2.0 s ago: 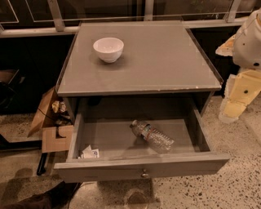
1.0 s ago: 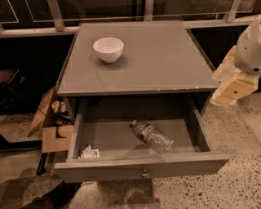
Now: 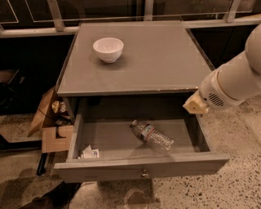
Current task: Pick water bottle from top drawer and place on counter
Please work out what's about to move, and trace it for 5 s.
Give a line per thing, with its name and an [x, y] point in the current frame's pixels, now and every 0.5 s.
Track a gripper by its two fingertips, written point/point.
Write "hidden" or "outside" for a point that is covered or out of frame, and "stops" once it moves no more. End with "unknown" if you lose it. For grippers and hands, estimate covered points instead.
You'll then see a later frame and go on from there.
robot gripper with yellow fingers: [184, 107]/[188, 102] [168, 116]/[172, 112] [150, 129]/[155, 125] [149, 130]/[154, 125] [148, 131]/[154, 125] [145, 134]/[155, 123] [138, 143]/[158, 118] [139, 144]/[160, 122] [140, 146]/[160, 128] [144, 145]/[156, 132] [145, 144]/[156, 132]

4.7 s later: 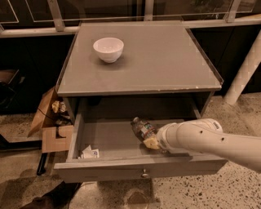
clear plastic water bottle: [152, 136] [152, 135] [153, 129] [155, 120] [155, 117] [156, 117] [157, 113] [158, 104] [156, 88] [155, 81] [153, 77]
robot gripper with yellow fingers: [144, 144]/[156, 132] [145, 143]/[156, 132] [147, 137]/[158, 124] [150, 127]/[160, 114] [151, 124]/[160, 111] [153, 126]/[160, 110] [156, 123]/[160, 105] [158, 113]/[160, 95] [157, 98]/[159, 78] [155, 91]/[158, 72] [152, 86]/[156, 69]

